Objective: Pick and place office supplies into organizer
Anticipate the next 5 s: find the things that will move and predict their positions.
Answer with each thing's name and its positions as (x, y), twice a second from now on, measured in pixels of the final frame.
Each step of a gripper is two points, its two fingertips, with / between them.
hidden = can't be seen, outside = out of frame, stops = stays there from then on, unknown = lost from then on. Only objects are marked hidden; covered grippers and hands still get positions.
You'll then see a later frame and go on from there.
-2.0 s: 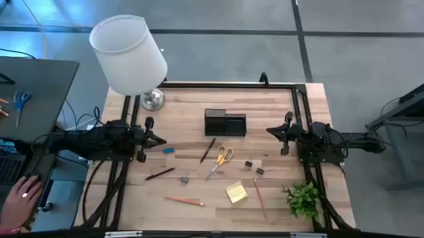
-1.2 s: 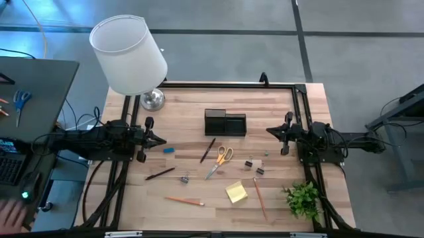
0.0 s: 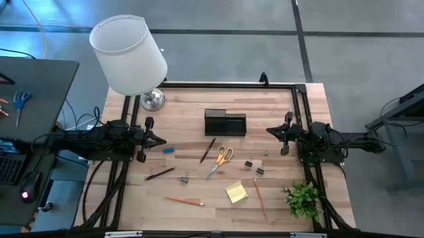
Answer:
robot's left gripper: (166, 143)/(166, 143) (166, 143)/(166, 143) (166, 142)/(166, 142) (163, 137)/(163, 137) (162, 136)/(162, 137) (162, 136)/(162, 136) (167, 135)/(167, 136) (168, 137)/(168, 138) (172, 139)/(172, 145) (170, 148)/(170, 153) (169, 146)/(170, 151)

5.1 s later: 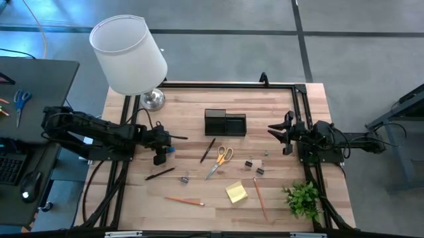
blue eraser: (169, 150) (170, 149) (172, 147) (185, 141) (201, 130) (218, 124) (218, 126) (216, 130) stops
robot's left gripper: (169, 146)/(170, 151) (170, 148)/(170, 148) (172, 146)/(172, 148) (188, 137)/(188, 139) (205, 130)/(205, 133) (217, 122)/(218, 124) (217, 125)/(218, 127) (216, 122)/(217, 131) (212, 128)/(212, 136) (193, 137)/(193, 142) (181, 147)/(181, 152)
robot's right gripper: (267, 130)/(268, 126) (268, 128)/(268, 124) (268, 128)/(268, 124) (268, 128)/(268, 124) (268, 127)/(268, 124) (268, 128)/(268, 124) (267, 128)/(268, 124) (265, 132)/(265, 128) (259, 134)/(259, 131) (243, 141)/(244, 136) (216, 149)/(215, 145)

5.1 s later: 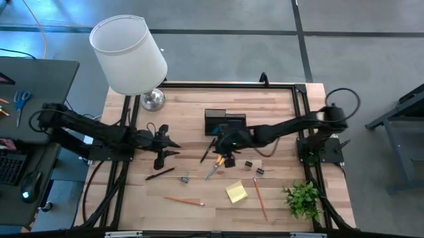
black pen: (208, 151) (208, 151) (208, 151) (205, 148) (201, 144) (197, 140) (200, 127) (209, 108) (210, 108) (211, 109) (215, 114)
robot's left gripper: (180, 148)/(180, 153) (176, 157)/(175, 162) stops
robot's right gripper: (212, 151)/(211, 147) (204, 156)/(202, 152) (204, 160)/(202, 156) (205, 161)/(204, 158) (205, 161)/(204, 159) (196, 153)/(196, 152) (189, 117)/(189, 116) (208, 108)/(208, 107) (210, 107)/(211, 106) (209, 109)/(210, 108) (209, 112)/(210, 108)

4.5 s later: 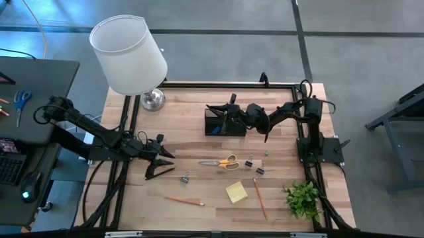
black pen: (211, 109) (215, 114) (218, 116) stops
robot's right gripper: (209, 109)/(210, 108) (209, 112)/(210, 108) (204, 115)/(206, 110) (196, 145)/(196, 140) (222, 161)/(222, 157) (246, 171)/(247, 166) (255, 170)/(260, 168) (252, 171)/(260, 169) (255, 169)/(265, 169) stops

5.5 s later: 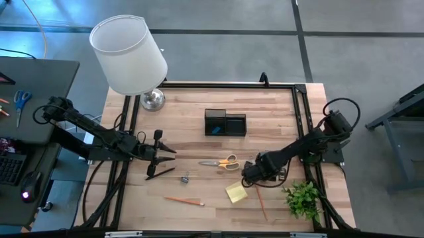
robot's right gripper: (259, 177)/(266, 178) (259, 175)/(263, 175) (260, 177)/(263, 177) (251, 181)/(252, 173) (262, 181)/(260, 173) (266, 180)/(262, 172) (258, 180)/(262, 172) (259, 182)/(267, 179) (262, 176)/(272, 175) (258, 175)/(269, 175) (247, 176)/(253, 168)

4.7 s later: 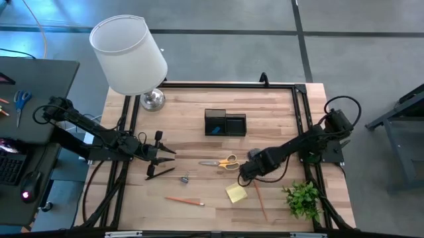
robot's right gripper: (250, 174)/(260, 170) (245, 175)/(250, 166) (249, 174)/(248, 163) (247, 174)/(246, 164) (246, 174)/(245, 164) (245, 171)/(245, 166) (223, 149)/(223, 143) (213, 129)/(213, 123) (213, 130)/(213, 123) (213, 130)/(213, 122) (210, 145)/(213, 137)

